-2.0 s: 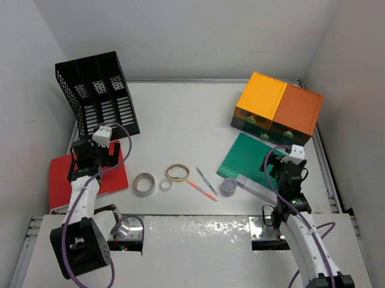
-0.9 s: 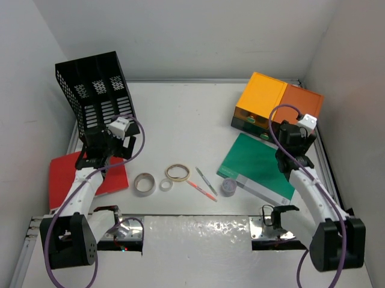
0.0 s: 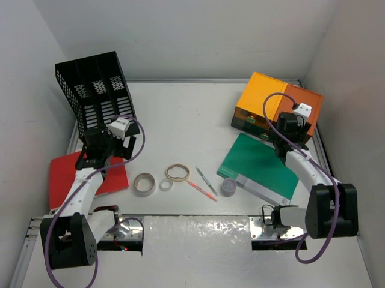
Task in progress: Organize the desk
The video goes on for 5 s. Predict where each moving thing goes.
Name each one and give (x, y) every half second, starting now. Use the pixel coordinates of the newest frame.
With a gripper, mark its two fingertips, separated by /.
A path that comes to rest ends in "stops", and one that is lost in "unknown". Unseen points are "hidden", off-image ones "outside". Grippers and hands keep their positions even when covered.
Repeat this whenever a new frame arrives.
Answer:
small clear jar of paper clips: (229, 187) (229, 187) (229, 187) (229, 187) (229, 187) (229, 187) (229, 187) (229, 187) hidden hidden (281, 142)
small clear drawer with gold handle: (292, 124) (292, 124) (289, 131) (285, 141) stops
robot's right gripper: (284, 128)/(298, 134) (286, 132)/(294, 135) (281, 141)/(288, 144) (276, 151)/(283, 154) (244, 156)/(265, 155) (220, 188)/(233, 172) (223, 188)/(232, 177) (224, 188)/(231, 179) (234, 136)/(246, 129) (274, 128)/(287, 128) (276, 136)/(289, 138)

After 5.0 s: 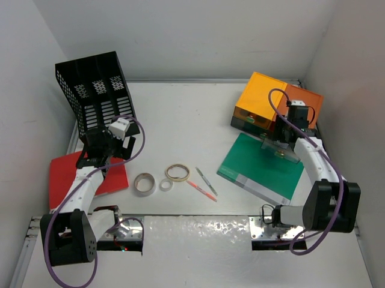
small clear drawer with gold handle: (285, 143) (285, 143) (285, 143) (285, 140) (291, 127) (292, 124) stops
robot's left gripper: (111, 139)/(131, 147) (111, 138)/(131, 147) (111, 138)/(131, 147) (115, 140)/(134, 150) (123, 144)/(140, 155) (123, 143)/(140, 155) (123, 144)/(140, 155) (122, 143)/(139, 155) (119, 126)/(138, 138) (113, 123)/(134, 133) (114, 125)/(134, 135)
robot's right gripper: (276, 136)/(289, 138) (272, 132)/(292, 134) (267, 148)/(267, 148) (268, 154)/(269, 154) (278, 134)/(278, 134) (281, 131)/(281, 131) (245, 120)/(265, 125) (244, 113)/(259, 120) (247, 117)/(255, 121) (247, 116)/(256, 119) (245, 119)/(252, 121)

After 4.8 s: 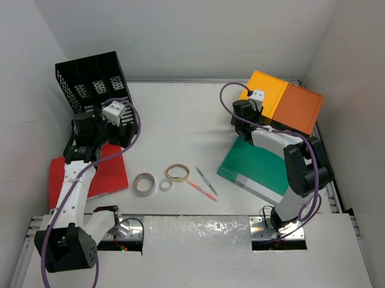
orange pen: (202, 190) (202, 190) (202, 190) (202, 190) (202, 190) (202, 190) (202, 192) (196, 164) (241, 116) (244, 122) (242, 133)
small clear drawer with gold handle: (256, 110) (248, 120) (243, 127) stops
robot's left gripper: (113, 124)/(134, 134) (114, 125)/(134, 135) (113, 125)/(134, 135) (113, 134)/(133, 145) (112, 140)/(132, 150) stops
robot's right gripper: (248, 116)/(255, 118) (240, 129)/(247, 131) (225, 136)/(241, 139) (206, 147)/(227, 141) (197, 172)/(207, 160) (197, 192)/(201, 182) (196, 189)/(196, 189) (188, 172)/(189, 171) (243, 101)/(244, 101) (244, 119)/(245, 118) (237, 117)/(251, 112)

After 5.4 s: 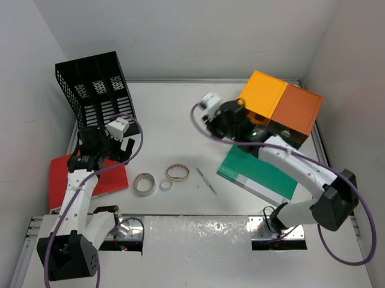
green pen: (206, 181) (206, 181) (205, 163) (203, 143) hidden (241, 127) (244, 134) hidden hidden hidden hidden
robot's left gripper: (111, 142)/(131, 152) (111, 142)/(131, 152) (111, 143)/(131, 153) (111, 143)/(131, 153) (108, 128)/(130, 138) (103, 110)/(127, 117) stops
robot's right gripper: (208, 128)/(213, 124) (202, 178)/(211, 166) (204, 176)/(205, 175) (202, 125)/(202, 124) (240, 110)/(241, 110) (241, 118)/(244, 116) (235, 120)/(236, 119) (226, 153)/(226, 153) (245, 133)/(245, 133) (256, 120)/(256, 120) (253, 129)/(260, 126)

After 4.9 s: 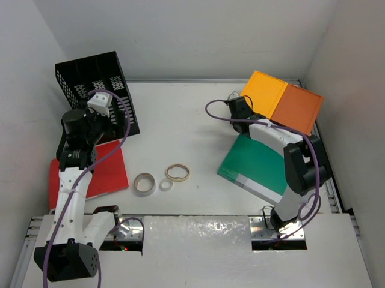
green folder: (260, 169) (260, 169) (260, 169) (260, 169) (260, 169) (260, 169) (260, 170) (261, 174) (262, 175) stops
wide clear drawer with gold handle: hidden (271, 126) (271, 126) (271, 126) (271, 126) (270, 127) (265, 136) (262, 142) (261, 145) (260, 148) (260, 148)
robot's right gripper: (256, 121)/(257, 120) (252, 135)/(267, 139) (259, 132)/(270, 137) (256, 131)/(268, 136) (259, 133)/(267, 136) (259, 134)/(265, 136) (253, 144)/(260, 146) (250, 153)/(257, 154) (248, 157)/(255, 158) (238, 158)/(258, 157) (184, 166)/(196, 151)

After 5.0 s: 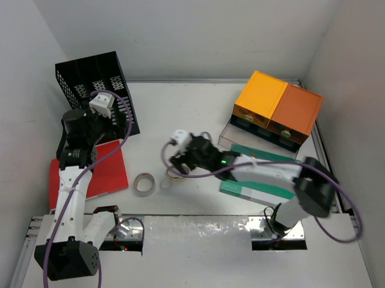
wide grey tape roll: (144, 184) (144, 186) (159, 174) (211, 125) (236, 132) (241, 137) stops
robot's left gripper: (105, 113)/(128, 121) (55, 122)/(82, 113) (54, 124)/(80, 113) (96, 117)/(119, 122) (99, 118)/(121, 124) stops
robot's right gripper: (175, 166)/(187, 151) (137, 183)/(144, 169) (150, 178)/(151, 177) (217, 115)/(218, 115) (253, 131)/(254, 131) (244, 136)/(250, 135) (237, 128)/(254, 123) (176, 176)/(177, 168) (167, 194)/(167, 186) (169, 193)/(169, 186) (168, 187)/(168, 187)

